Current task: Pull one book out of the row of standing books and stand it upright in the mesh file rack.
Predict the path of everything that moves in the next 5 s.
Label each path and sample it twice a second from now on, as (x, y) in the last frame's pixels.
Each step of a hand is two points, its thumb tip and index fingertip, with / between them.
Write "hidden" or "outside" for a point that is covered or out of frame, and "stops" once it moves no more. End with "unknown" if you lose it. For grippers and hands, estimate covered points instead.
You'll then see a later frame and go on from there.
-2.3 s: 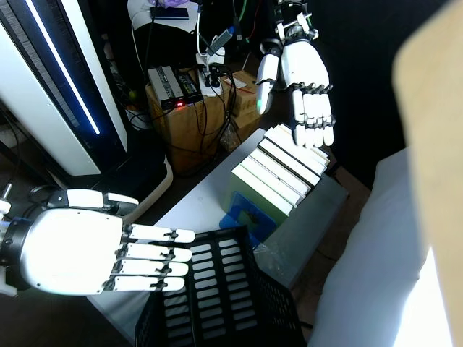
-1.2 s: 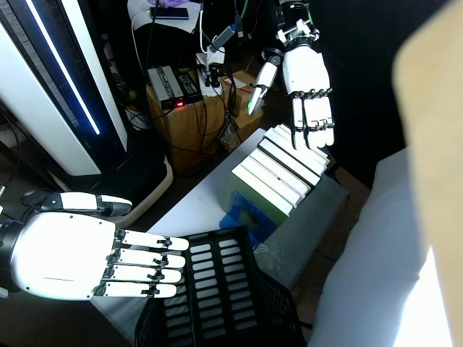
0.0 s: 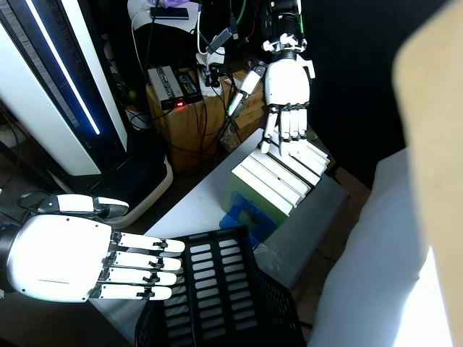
cream hardcover book: (276, 176) (275, 176) (271, 174) (265, 170) (257, 167) (250, 163) (246, 162) (243, 162) (241, 160) (242, 158) (245, 157)
left robot hand: (128, 207)/(184, 247) (126, 210)/(182, 250) (125, 211)/(180, 252) (124, 212)/(178, 253) (124, 212)/(177, 254) (123, 212)/(176, 255) (123, 213)/(175, 257) (122, 213)/(174, 258) stops
right robot hand: (229, 115)/(264, 153) (222, 117)/(254, 154) (217, 116)/(249, 153) (209, 112)/(241, 149) (201, 105)/(230, 143) (193, 99)/(220, 137) (190, 95)/(216, 133) (187, 92)/(212, 130) (183, 88)/(206, 128) (183, 84)/(204, 124) (201, 86)/(219, 122)

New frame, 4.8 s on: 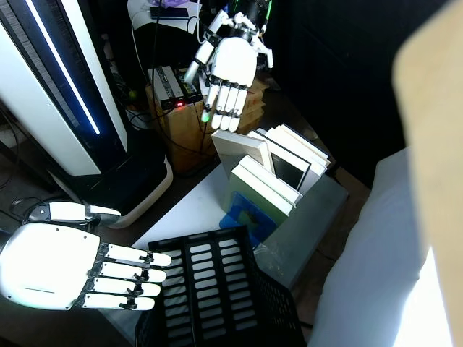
left robot hand: (120, 215)/(171, 260) (120, 215)/(171, 260) (117, 217)/(166, 263) (116, 217)/(165, 265) (115, 218)/(164, 265) (114, 217)/(163, 264) (113, 217)/(162, 265) (114, 216)/(162, 264) (114, 216)/(162, 264) (113, 214)/(161, 262) (112, 204)/(163, 247)
right robot hand: (187, 82)/(205, 121) (222, 93)/(241, 123) (231, 102)/(268, 130) (239, 116)/(278, 143) (243, 127)/(284, 152) (258, 126)/(295, 147) (240, 107)/(271, 122) (235, 103)/(247, 115) (236, 111)/(244, 134) (238, 111)/(252, 135) (240, 101)/(251, 124)

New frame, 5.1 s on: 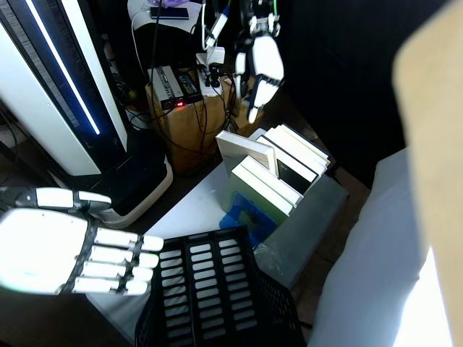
left robot hand: (111, 202)/(163, 244) (149, 174)/(188, 193) (187, 146)/(212, 143) (211, 146)/(231, 136) (222, 151)/(244, 137) (225, 152)/(249, 140) (226, 153)/(251, 142) (229, 152)/(255, 140) (226, 144)/(253, 132) (223, 137)/(251, 124) (222, 141)/(249, 128)
right robot hand: (240, 99)/(250, 122) (263, 85)/(290, 100) (287, 71)/(330, 79) (287, 70)/(331, 77) (291, 67)/(334, 72) (293, 66)/(335, 70) stops

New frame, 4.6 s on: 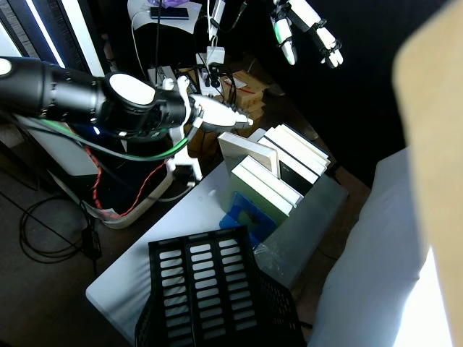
cream hardcover book: (250, 159) (250, 160) (252, 161) (254, 162) (252, 161) (249, 164) (242, 170) (240, 172) (241, 170) (242, 168) (247, 169)
left robot hand: (222, 135)/(250, 122) (222, 143)/(249, 129) (224, 148)/(251, 134) (226, 149)/(253, 134) (224, 148)/(252, 133) (221, 152)/(246, 144) (214, 157)/(236, 151) (211, 157)/(232, 153) (212, 156)/(233, 151) (213, 155)/(234, 150) (219, 157)/(242, 148)
right robot hand: (292, 64)/(334, 67) (291, 65)/(333, 68) (291, 65)/(333, 68) (291, 64)/(333, 68) (292, 64)/(332, 68) (294, 65)/(337, 72) (295, 67)/(340, 74) (297, 65)/(341, 72) (298, 62)/(342, 69) (300, 59)/(343, 65) (300, 60)/(344, 64)

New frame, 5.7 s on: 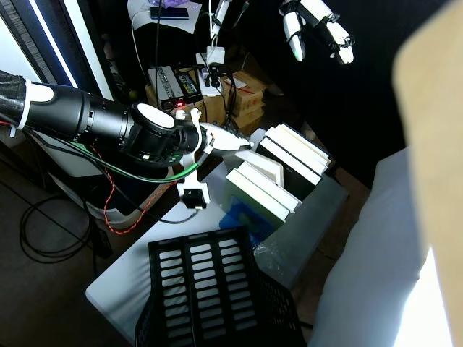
cream hardcover book: (255, 171) (259, 173) (263, 175) (259, 175) (259, 174) (260, 173) (257, 172) (255, 171) (256, 167) (263, 163) (275, 165)
left robot hand: (227, 160)/(252, 145) (231, 161)/(257, 147) (234, 162)/(262, 149) (235, 159)/(257, 154) (236, 158)/(257, 155) (236, 158)/(258, 155) (233, 155)/(254, 154) (230, 152)/(250, 151) (228, 147)/(251, 144) (229, 141)/(257, 135) (237, 139)/(270, 128)

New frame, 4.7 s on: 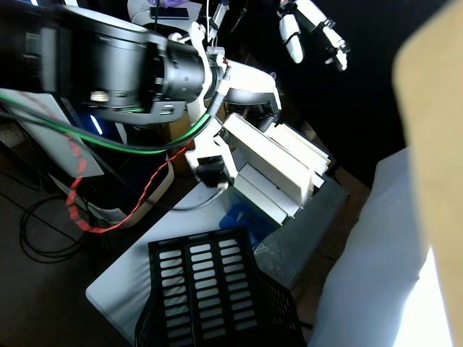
cream hardcover book: (267, 161) (280, 167) (290, 181) (299, 200) (265, 227) (232, 241) (235, 247) (241, 254) (239, 270) (235, 285) (236, 292)
left robot hand: (230, 138)/(260, 131) (242, 140)/(276, 127) (246, 140)/(285, 122) (245, 138)/(290, 118) (226, 162)/(269, 141) (204, 182)/(244, 171) (214, 194)/(248, 189) (226, 207)/(256, 206) (226, 225)/(257, 226) (225, 236)/(256, 239) (227, 242)/(257, 244)
right robot hand: (298, 62)/(343, 70) (298, 59)/(343, 72) (298, 60)/(342, 74) (297, 63)/(342, 76) (295, 69)/(339, 79) (295, 73)/(337, 81) (294, 72)/(336, 80) stops

